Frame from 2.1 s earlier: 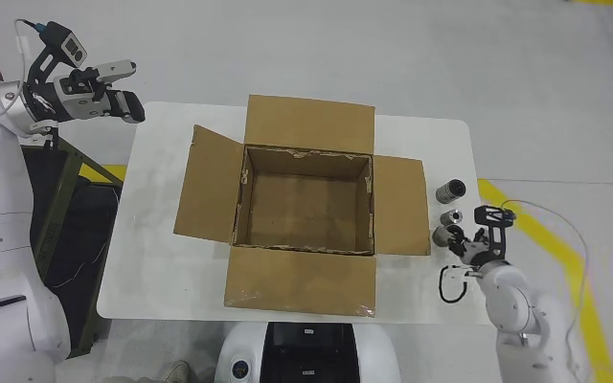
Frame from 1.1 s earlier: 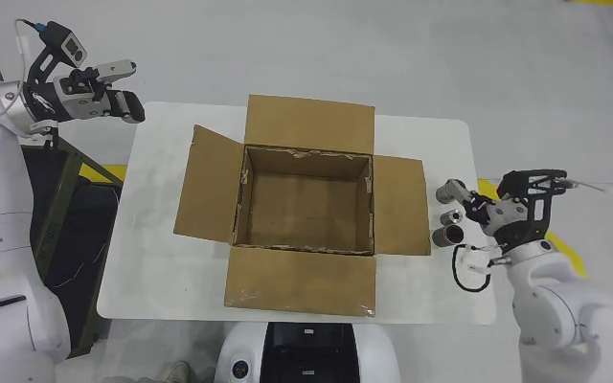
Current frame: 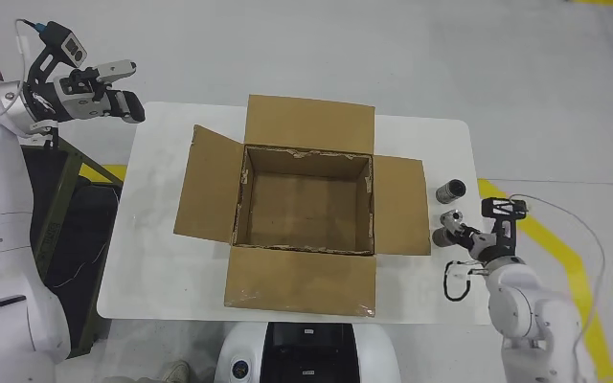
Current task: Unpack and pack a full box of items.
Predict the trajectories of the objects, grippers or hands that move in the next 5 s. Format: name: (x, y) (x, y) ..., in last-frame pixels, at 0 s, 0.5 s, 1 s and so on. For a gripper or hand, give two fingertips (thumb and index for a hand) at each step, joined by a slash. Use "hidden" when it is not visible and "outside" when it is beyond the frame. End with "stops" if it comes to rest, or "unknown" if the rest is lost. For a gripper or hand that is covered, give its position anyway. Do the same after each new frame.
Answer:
dark metal sleeve: (447, 236) (447, 236) (448, 235) (452, 233) (458, 226) (466, 212) (449, 185) (402, 173) (349, 166) (313, 179) (294, 191)
robot's right gripper: (442, 218)/(500, 224) (438, 227)/(492, 235) (429, 230)/(479, 237) (440, 228)/(461, 231) (448, 226)/(471, 229) (456, 210)/(481, 212) (441, 181)/(467, 180) (397, 163)/(424, 157) (326, 170)/(350, 158) (289, 187)/(310, 173) (278, 191)/(298, 178)

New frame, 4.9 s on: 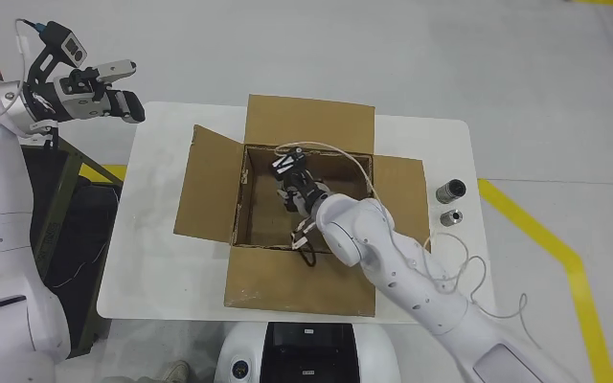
robot's right gripper: (279, 191)/(299, 178) (274, 197)/(293, 184) (274, 199)/(295, 184) (269, 196)/(308, 172) (310, 186)/(359, 162) (386, 182)/(445, 172) (438, 190)/(501, 194) (441, 200)/(497, 209) (431, 205)/(482, 214) (432, 210)/(472, 218) (438, 209)/(464, 215)

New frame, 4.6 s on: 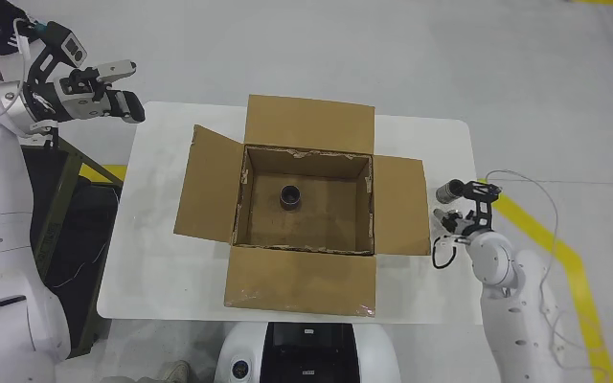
small silver bushing: (451, 217) (453, 217) (459, 214) (479, 204) (450, 171) (383, 170) (337, 180) (318, 190) (315, 196) stops
robot's right gripper: (432, 210)/(470, 218) (439, 209)/(463, 215) (451, 209)/(465, 213) (469, 196)/(486, 199) (435, 162)/(455, 160) (362, 161)/(380, 154) (322, 174)/(338, 164) (306, 184)/(320, 175) (306, 191)/(319, 183) (304, 195)/(316, 188) (301, 198)/(322, 186)

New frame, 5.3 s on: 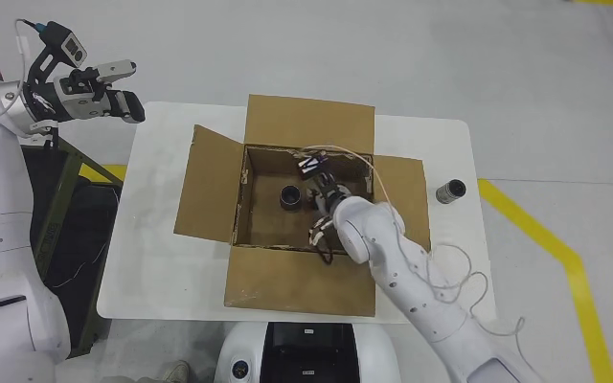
tall ribbed metal sleeve: (450, 191) (450, 191) (450, 191) (450, 191) (450, 191) (450, 191) (450, 191) (450, 190) (454, 186) (460, 176) (432, 172)
robot's right gripper: (303, 191)/(325, 180) (321, 179)/(347, 167) (368, 170)/(398, 162) (425, 163)/(454, 164) (452, 178)/(480, 185) (439, 183)/(485, 196) (431, 181)/(475, 193) (440, 183)/(459, 188) (444, 180)/(464, 185) (450, 169)/(473, 173) (439, 155)/(466, 155)

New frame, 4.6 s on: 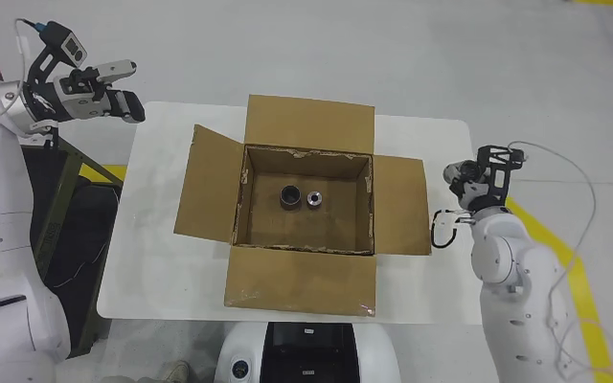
tall ribbed metal sleeve: (462, 172) (421, 172) (381, 172) (351, 185) (335, 193) (332, 197) stops
robot's right gripper: (451, 166)/(474, 169) (428, 152)/(455, 149) (360, 165)/(387, 154) (333, 184)/(356, 172) (322, 191)/(342, 179) (322, 196)/(341, 184) (321, 196)/(339, 185) (320, 196)/(343, 184) (319, 195)/(348, 181) (309, 204)/(343, 185) (324, 209)/(351, 196)

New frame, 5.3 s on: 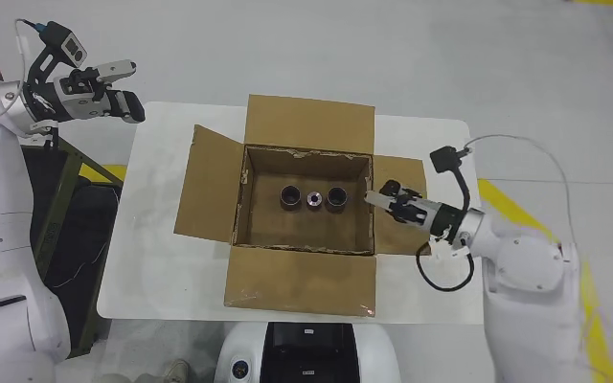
cardboard box flap: (210, 186) (210, 186) (210, 186) (210, 186) (213, 185) (226, 184) (249, 188) (261, 193) stops
robot's left gripper: (149, 105)/(130, 63) (149, 105)/(129, 63) (149, 105)/(130, 63) (167, 119)/(154, 79) (204, 141)/(195, 108) (231, 135)/(218, 100) (261, 147)/(257, 114) (275, 166)/(291, 152) (266, 153)/(279, 134) (222, 128)/(210, 103) (190, 130)/(179, 111)
robot's right gripper: (364, 196)/(382, 191) (421, 179)/(429, 188) (432, 178)/(443, 189) (432, 178)/(443, 189) (432, 178)/(443, 189) (432, 178)/(443, 189) (432, 178)/(443, 189) (432, 178)/(443, 189) (432, 178)/(443, 189) (432, 178)/(443, 189) (447, 176)/(448, 193)

